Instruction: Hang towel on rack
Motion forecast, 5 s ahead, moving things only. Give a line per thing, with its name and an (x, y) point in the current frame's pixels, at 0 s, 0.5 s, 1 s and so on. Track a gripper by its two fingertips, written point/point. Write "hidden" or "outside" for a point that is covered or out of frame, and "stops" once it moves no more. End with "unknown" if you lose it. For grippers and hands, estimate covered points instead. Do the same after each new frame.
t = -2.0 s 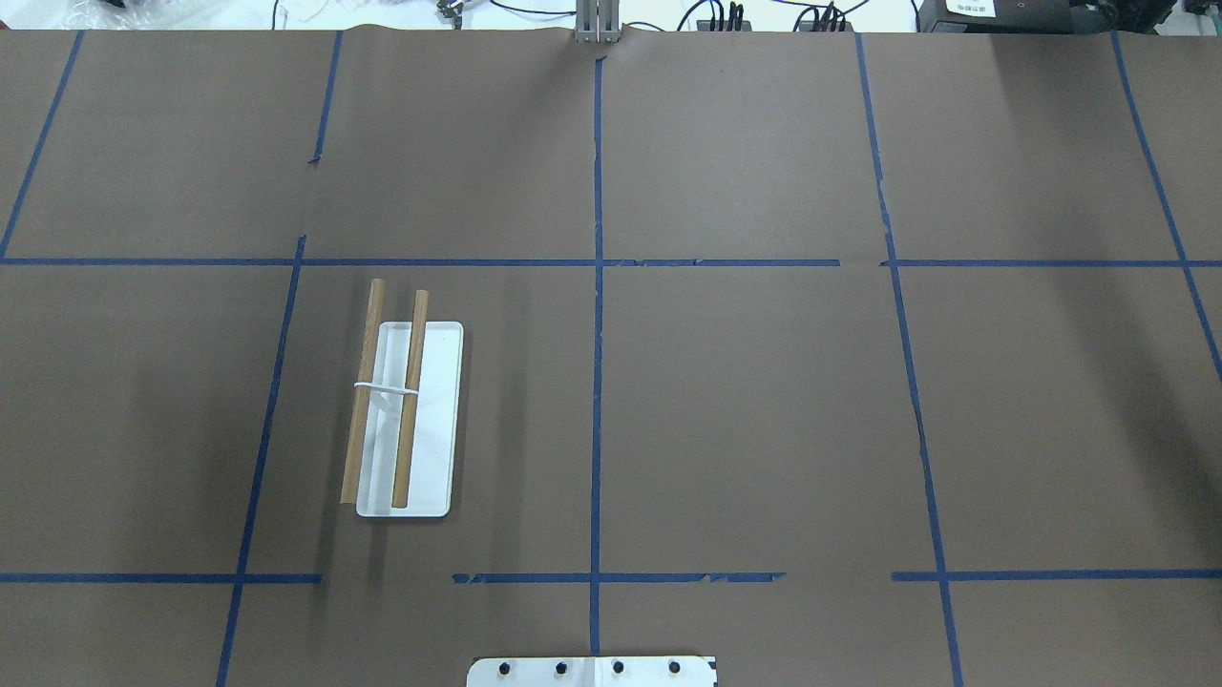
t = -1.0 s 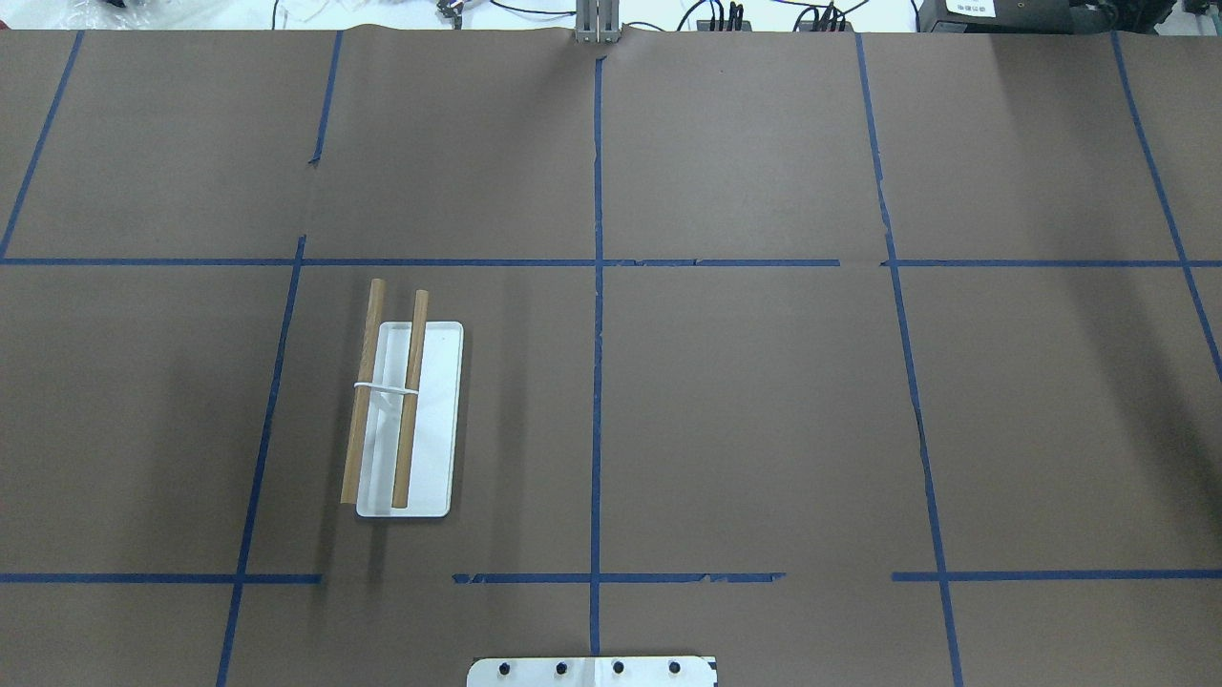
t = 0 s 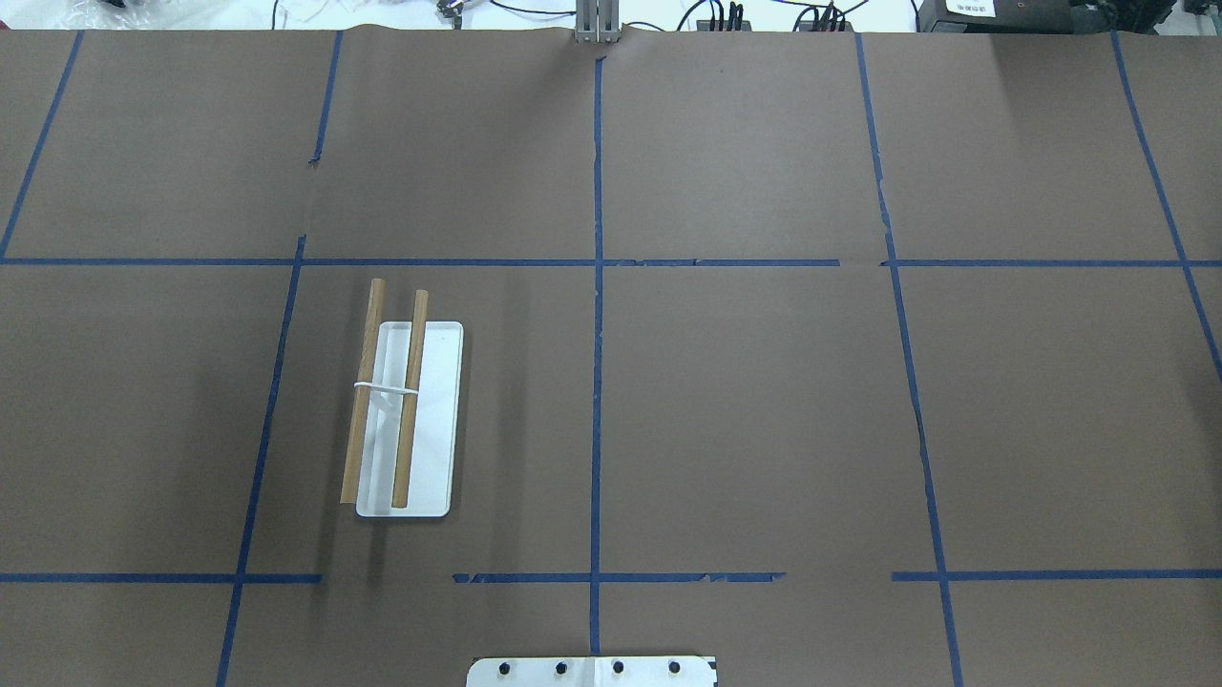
purple towel: hidden hidden hidden hidden hidden hidden (1069, 307) (836, 293) (682, 351) (615, 372) (617, 376)
robot's left gripper: outside outside outside outside outside outside (28, 126)/(85, 133) (272, 171)/(329, 145) (453, 222)/(513, 171) (542, 271)/(603, 212) (562, 285)/(621, 229)
robot's right gripper: outside outside outside outside outside outside (1149, 232)/(1150, 232) (883, 217)/(884, 217) (679, 266)/(679, 266) (600, 297)/(600, 297) (592, 302)/(592, 302)

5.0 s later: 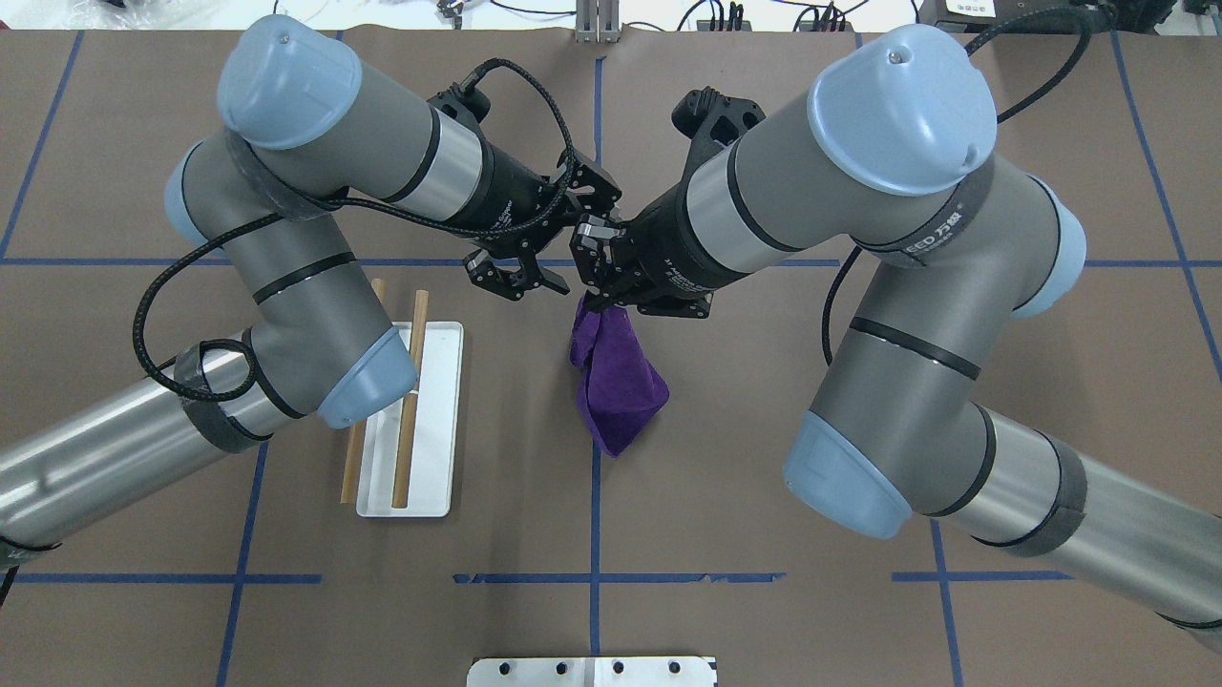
purple towel: (617, 376) (617, 376) (617, 374) (617, 373) (619, 371) (618, 368) (617, 365) (527, 334) (425, 338) (372, 338) (395, 343)
robot's left gripper: (563, 284)/(621, 229) (576, 285)/(621, 243) (583, 301)/(627, 262) (604, 297)/(618, 285) (612, 292)/(613, 290) (611, 291)/(613, 290) (607, 291)/(608, 290) (500, 278)/(501, 277) (337, 298)/(338, 298) (263, 325)/(264, 325) (245, 331)/(261, 335)
robot's right gripper: (592, 301)/(593, 302) (595, 298)/(596, 299) (596, 291)/(597, 292) (601, 290)/(602, 290) (594, 287)/(613, 295) (595, 284)/(672, 319) (662, 317)/(744, 355) (799, 301)/(877, 333) (851, 293)/(927, 320) stops

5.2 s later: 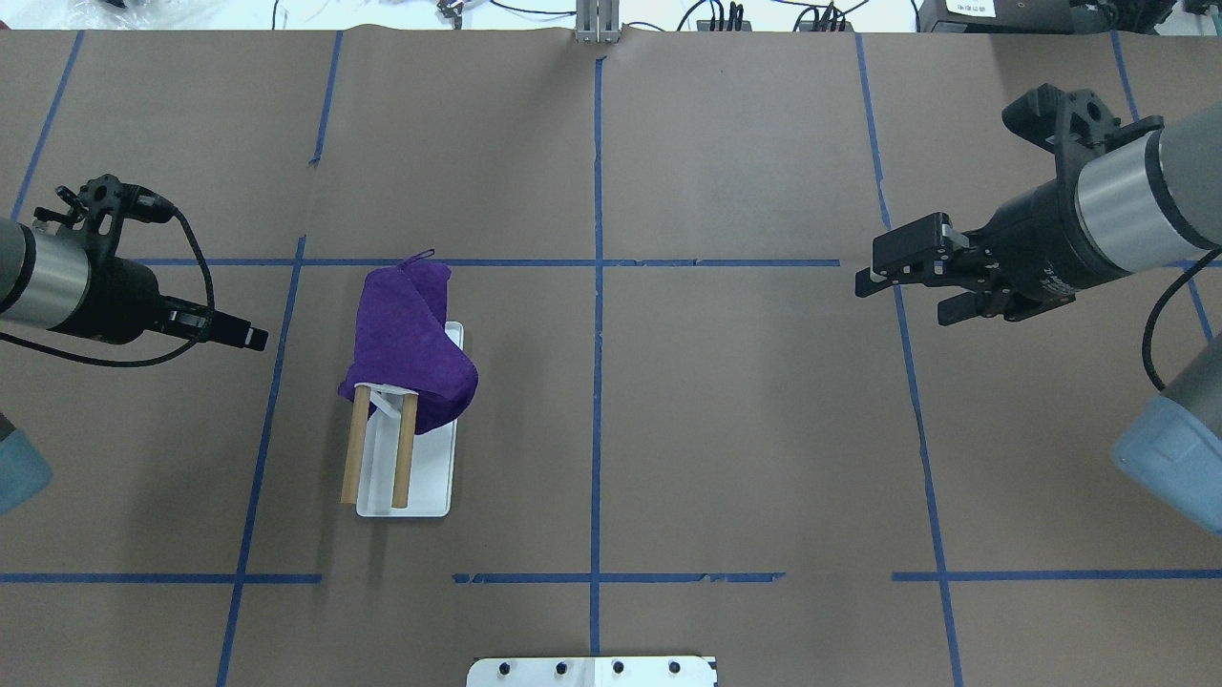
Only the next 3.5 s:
robot's left gripper: (230, 333)/(260, 340) (162, 324)/(218, 340) outside/(54, 262) outside outside outside outside outside
robot's right gripper: (863, 288)/(939, 314) (962, 289)/(1037, 301) (1153, 271)/outside outside outside outside stops

